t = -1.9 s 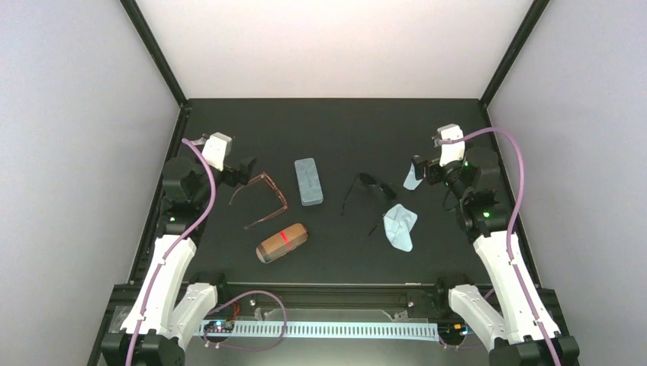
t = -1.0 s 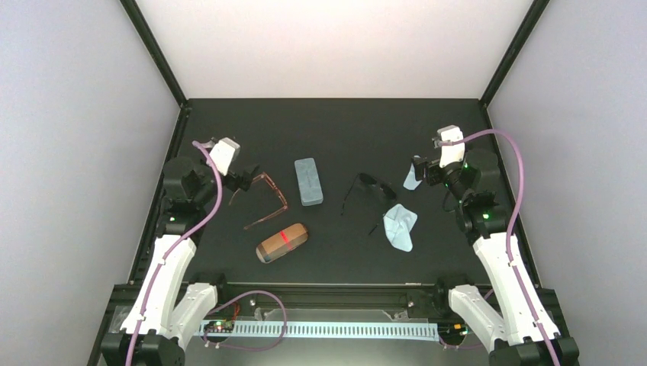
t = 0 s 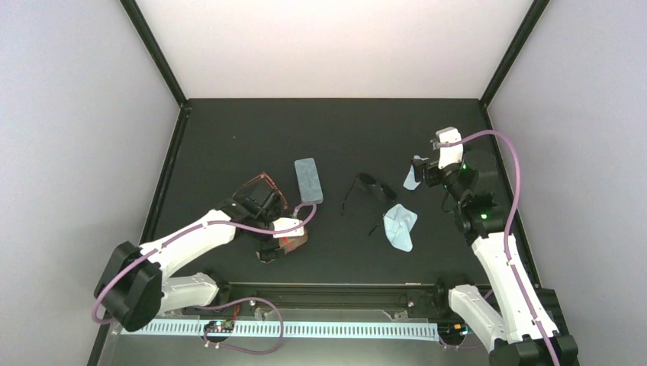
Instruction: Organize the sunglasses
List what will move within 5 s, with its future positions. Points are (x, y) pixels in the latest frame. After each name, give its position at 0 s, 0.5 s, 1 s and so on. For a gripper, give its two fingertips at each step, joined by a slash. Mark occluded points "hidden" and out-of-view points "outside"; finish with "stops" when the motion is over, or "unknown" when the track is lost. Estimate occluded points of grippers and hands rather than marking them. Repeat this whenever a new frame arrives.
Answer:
brown glasses case with red stripe: (282, 243) (282, 243) (282, 243) (309, 214) (330, 194) (339, 193) (341, 196) (342, 198) (344, 206) (347, 216) (344, 220)
left gripper: (281, 244)/(266, 262) (274, 238)/(275, 261) (271, 237)/(277, 256) (295, 210)/(301, 229) (315, 193)/(322, 210) (325, 193)/(333, 210) (327, 196)/(336, 213) (327, 198)/(335, 215) (328, 205)/(333, 221) (329, 212)/(330, 228) (331, 216)/(327, 233)
right gripper: (412, 161)/(418, 181) (412, 161)/(418, 181) (412, 162)/(418, 182) (397, 178)/(404, 195) (365, 190)/(368, 208) (349, 193)/(348, 211) (353, 193)/(352, 208) (355, 200)/(354, 208) (361, 209)/(360, 217) (366, 220)/(366, 226) (364, 223)/(365, 228)

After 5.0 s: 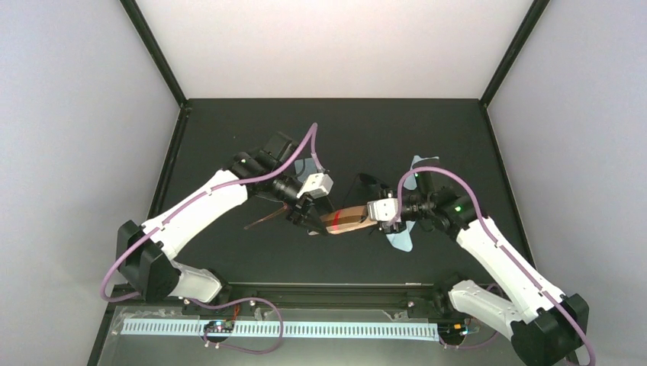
brown glasses case with red stripe: (344, 220) (345, 224) (321, 224) (317, 226) (314, 228) (314, 227) (313, 225) (311, 222) (309, 219) stops
left gripper: (332, 216)/(327, 234) (333, 220)/(327, 238) (312, 219)/(313, 236) (311, 219)/(310, 232) (311, 219)/(308, 228) (311, 219)/(308, 225) (310, 218)/(307, 223) (308, 216)/(305, 220) (308, 212)/(305, 215) (307, 195)/(302, 200) (301, 190)/(294, 195)
right gripper: (364, 223)/(365, 228) (372, 222)/(373, 228) (378, 215)/(383, 225) (377, 213)/(384, 224) (376, 212)/(384, 224) (376, 212)/(384, 224) (375, 212)/(383, 224) (375, 212)/(383, 224) (375, 212)/(384, 224) (378, 213)/(387, 224) (384, 217)/(396, 229)

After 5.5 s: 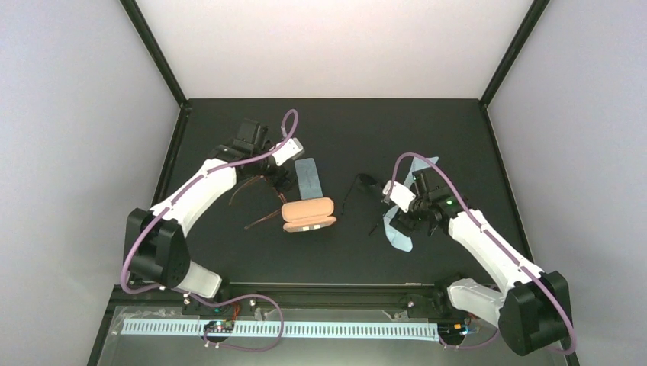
light blue cleaning cloth: (399, 225) (399, 225) (399, 225) (399, 225) (402, 227) (402, 217) (376, 232) (373, 241) (351, 256) (353, 269) (361, 268)
left gripper: (293, 188)/(284, 193) (294, 189)/(284, 194) (295, 190)/(285, 196) (296, 191)/(286, 197) (303, 193)/(290, 200) (320, 196)/(302, 204) (334, 199)/(320, 207) (349, 199)/(337, 207) (325, 182)/(311, 188) (315, 197)/(297, 202) (321, 220)/(301, 222)
right gripper: (392, 222)/(406, 235) (410, 212)/(420, 221) (410, 213)/(416, 218) (412, 215)/(416, 218) (416, 215)/(419, 218) (406, 207)/(409, 210) (382, 211)/(386, 214) (379, 221)/(383, 224) (359, 238)/(363, 241) (374, 259)/(378, 261) (384, 255)/(388, 257)

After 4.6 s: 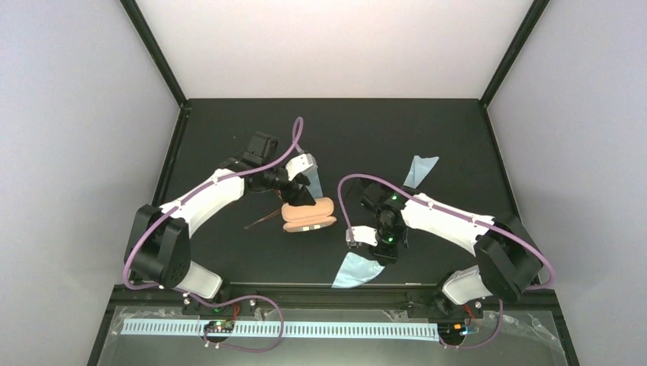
light blue cleaning cloth: (356, 271) (362, 267) (364, 266) (364, 266) (364, 266) (364, 266) (363, 265) (357, 253) (352, 248) (348, 250) (343, 253)
left gripper: (314, 202)/(296, 206) (322, 224)/(302, 226) (339, 251)/(323, 252) (349, 254)/(341, 264) (351, 256)/(344, 265) (351, 258)/(346, 264) (349, 256)/(346, 259) (344, 240)/(341, 243) (338, 237)/(335, 240) (332, 241)/(330, 244) (327, 244)/(325, 247)
right gripper: (379, 263)/(383, 265) (385, 253)/(389, 255) (387, 250)/(391, 252) (387, 250)/(391, 252) (387, 250)/(391, 252) (387, 250)/(391, 252) (387, 249)/(391, 251) (381, 238)/(385, 240) (374, 233)/(378, 235) (369, 238)/(373, 240) (364, 242)/(368, 245)

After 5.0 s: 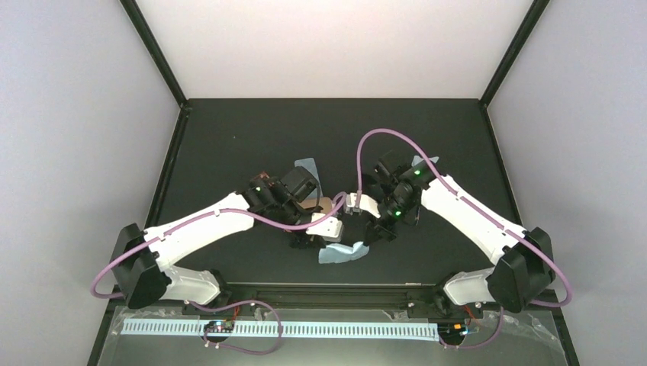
right gripper: (364, 243)/(368, 246) (365, 236)/(369, 239) (369, 229)/(373, 231) (369, 235)/(373, 238) (370, 242)/(373, 245) (368, 247)/(372, 250) (366, 247)/(370, 250) (364, 233)/(368, 236) (362, 225)/(366, 228) stops

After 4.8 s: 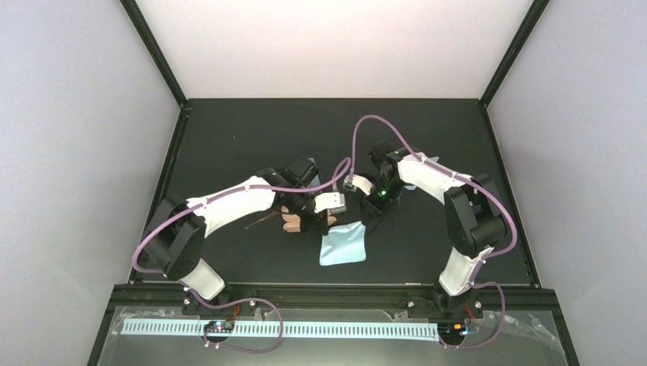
light blue cleaning cloth: (344, 245) (344, 244) (344, 245) (344, 249) (344, 250) (344, 248) (344, 249) (346, 252) (344, 260) stops
left gripper: (328, 234)/(325, 236) (326, 235)/(323, 237) (326, 237)/(323, 239) (327, 244)/(324, 246) (327, 243)/(324, 245) (327, 239)/(323, 241) (327, 238)/(324, 240) (326, 246)/(323, 248) (325, 256)/(322, 258) stops
right gripper: (362, 222)/(366, 225) (362, 222)/(366, 225) (363, 225)/(367, 228) (364, 233)/(368, 235) (364, 235)/(368, 237) (363, 232)/(367, 235) (364, 233)/(368, 236) (368, 240)/(372, 243) (367, 249)/(371, 252) stops

